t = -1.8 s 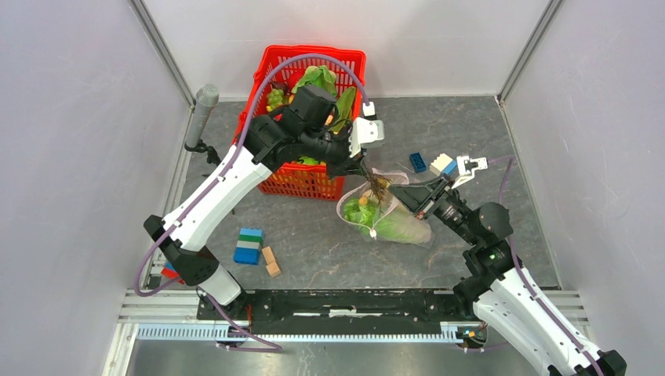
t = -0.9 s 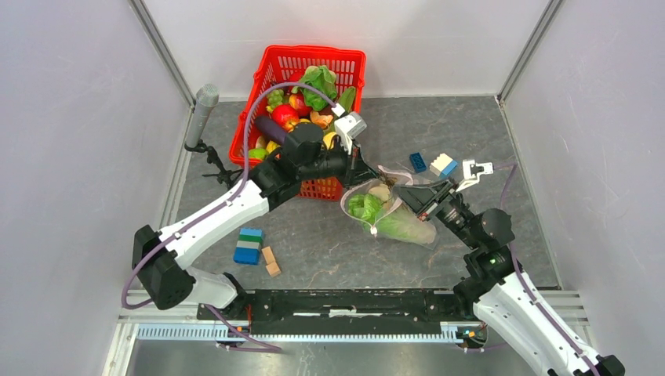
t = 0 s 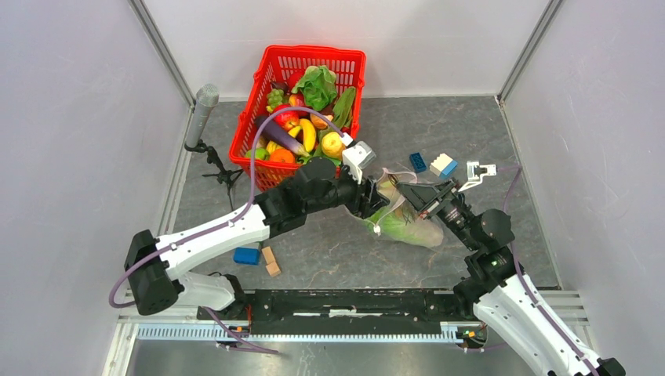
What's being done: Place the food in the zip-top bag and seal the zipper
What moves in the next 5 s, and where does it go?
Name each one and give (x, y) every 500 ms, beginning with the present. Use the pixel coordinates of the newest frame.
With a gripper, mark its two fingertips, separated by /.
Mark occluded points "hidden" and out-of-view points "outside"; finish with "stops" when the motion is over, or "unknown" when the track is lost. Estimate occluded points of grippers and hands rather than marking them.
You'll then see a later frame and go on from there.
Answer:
clear zip-top bag: (399, 213) (398, 212) (399, 212) (401, 215) (392, 185) (393, 189) (390, 193) stops
long green lettuce: (400, 225) (397, 223) (397, 221) (399, 222) (383, 194) (385, 201) (384, 206) (381, 208) stops
pale round onion: (388, 191) (388, 192) (390, 192) (392, 194) (385, 175) (385, 181) hidden hidden hidden hidden hidden
robot's left gripper: (376, 188)/(390, 201) (355, 180)/(378, 198) (344, 182)/(365, 198) (352, 202)/(357, 205) (374, 170)/(374, 170) (375, 176)/(375, 176) (369, 180)/(369, 180) (353, 156)/(374, 169) (300, 126)/(330, 133) (268, 129)/(297, 123) (267, 138)/(291, 128)
robot's right gripper: (398, 183)/(398, 183) (398, 182)/(398, 182) (400, 183)/(401, 183) (401, 184)/(402, 184) (416, 174)/(417, 174) (421, 176)/(421, 176) (415, 179)/(415, 179) stops

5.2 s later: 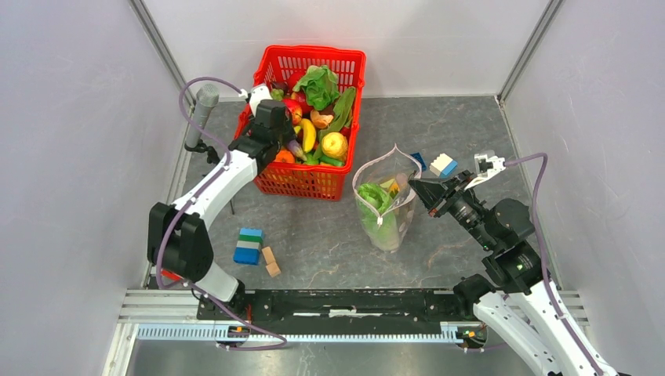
purple eggplant: (283, 138) (304, 127) (328, 119) (365, 127) (386, 145) (384, 168) (385, 195) (394, 195) stops
robot's left gripper: (274, 133)/(288, 128) (271, 118)/(285, 113) (330, 121)/(342, 129) (369, 128)/(383, 138) (382, 141)/(400, 151) (382, 163)/(400, 173) (368, 159)/(400, 179) (339, 131)/(372, 154) (310, 120)/(339, 131) (322, 138)/(347, 144) (321, 138)/(339, 143)

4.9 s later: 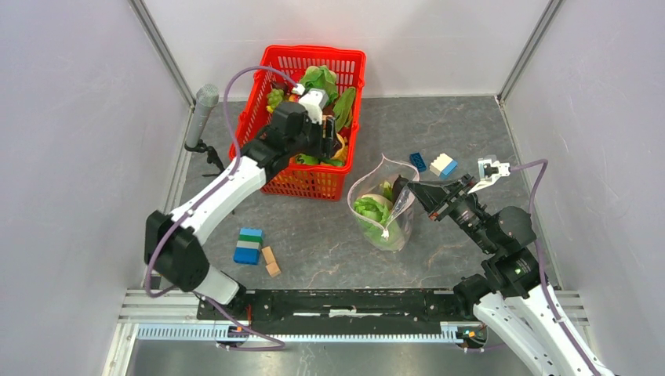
purple eggplant: (399, 194) (397, 194) (395, 195) (396, 195) hidden hidden (392, 189) (391, 189) (388, 191) stops
round yellow fruit: (334, 144) (337, 136) (358, 158) (380, 183) (393, 179) (394, 198) (402, 197) (401, 198) (399, 198) stops
long green lettuce: (376, 218) (374, 218) (374, 222) (377, 222) (390, 221) (390, 227) stops
robot's left gripper: (322, 140)/(340, 145) (326, 130)/(342, 137) (358, 156)/(369, 174) (371, 171)/(383, 190) (380, 159)/(399, 185) (351, 140)/(376, 164) (299, 123)/(328, 132) (310, 113)/(332, 123) (287, 112)/(314, 120) (264, 111)/(293, 112) (272, 121)/(293, 122)

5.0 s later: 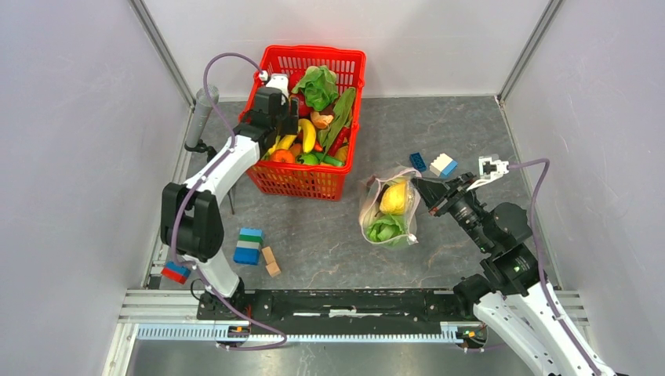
round yellow fruit: (395, 198) (398, 201) (397, 201) (399, 194) (407, 191) (406, 193) (404, 195) stops
red apple: hidden (296, 104) (375, 170) (399, 202) (391, 189) (393, 194) (398, 206) (396, 213) (381, 209) (385, 212) (388, 213)
long green lettuce: (387, 230) (394, 235) (398, 235) (397, 231) (391, 219) (396, 223) (407, 232) (407, 238) (389, 233) (396, 236) (399, 238)
pale round onion: (371, 212) (371, 219) (373, 222) hidden hidden hidden (381, 230) (379, 231) hidden hidden hidden
robot's left gripper: (272, 121)/(294, 122) (284, 109)/(305, 112) (365, 159)/(372, 182) (392, 196)/(400, 222) (372, 176)/(389, 199) (373, 170)/(394, 199) (350, 148)/(376, 179) (367, 178)/(385, 207) (373, 190)/(375, 199) (372, 181)/(377, 201) (358, 171)/(366, 205)

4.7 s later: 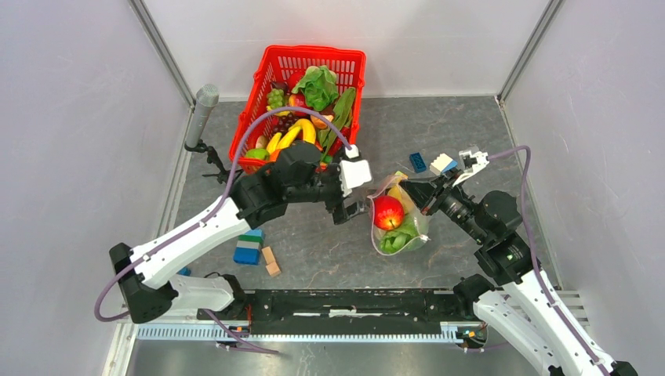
clear zip-top bag: (398, 217) (398, 217) (399, 217) (400, 217) (404, 215) (395, 192) (389, 182) (386, 180) stops
round yellow fruit: (400, 198) (400, 198) (401, 198) (401, 199) (403, 197) (402, 183) (397, 175) stops
red apple: (388, 213) (388, 213) (388, 214) (389, 215) (394, 211) (389, 189) (380, 172) (373, 162) stops
long green lettuce: (399, 238) (399, 238) (400, 239) (401, 239) (406, 234) (409, 209) (399, 197) (388, 193) (385, 193) stops
robot's left gripper: (360, 174)/(369, 208) (356, 177)/(361, 211) (370, 179)/(370, 208) (374, 201)/(373, 206) (376, 201)/(376, 201) (389, 169)/(389, 169) (372, 146)/(372, 146) (370, 144)/(370, 144) (371, 147)/(371, 147) stops
robot's right gripper: (402, 180)/(402, 180) (401, 181)/(401, 181) (400, 181)/(401, 181) (400, 181)/(401, 181) (400, 180)/(402, 179) (413, 158)/(436, 149) (439, 174)/(462, 167) (410, 202)/(424, 189) (401, 197)/(409, 188) (401, 191)/(404, 188) (398, 193)/(403, 187)

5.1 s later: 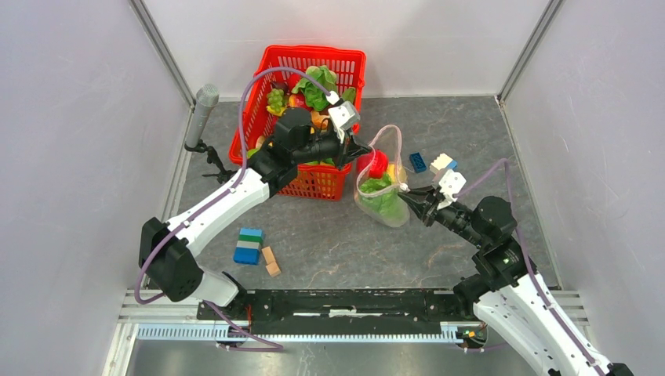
clear zip-top bag: (381, 181) (390, 179) (398, 184) (382, 193) (377, 195) stops
round yellow fruit: (392, 175) (398, 175) (400, 176) (380, 185) (376, 190) stops
red apple: (373, 164) (373, 168) (378, 187) (362, 198) (358, 202) stops
long green lettuce: (381, 196) (397, 193) (415, 192) (403, 198) (396, 204) stops
pale round onion: (367, 199) (373, 204) (390, 212) (373, 223) (370, 226) stops
robot's left gripper: (372, 149)/(372, 149) (369, 150)/(369, 150) (349, 165)/(349, 165) (340, 175)/(340, 175) (331, 164)/(346, 184) (302, 134)/(329, 154) (275, 127)/(306, 133) (268, 145)/(298, 151) (269, 149)/(298, 156) (267, 150)/(295, 157) (275, 154)/(293, 159)
robot's right gripper: (399, 192)/(400, 190) (421, 182)/(421, 182) (445, 172)/(445, 172) (429, 177)/(429, 177) (417, 182)/(417, 182) (415, 183)/(415, 183) stops

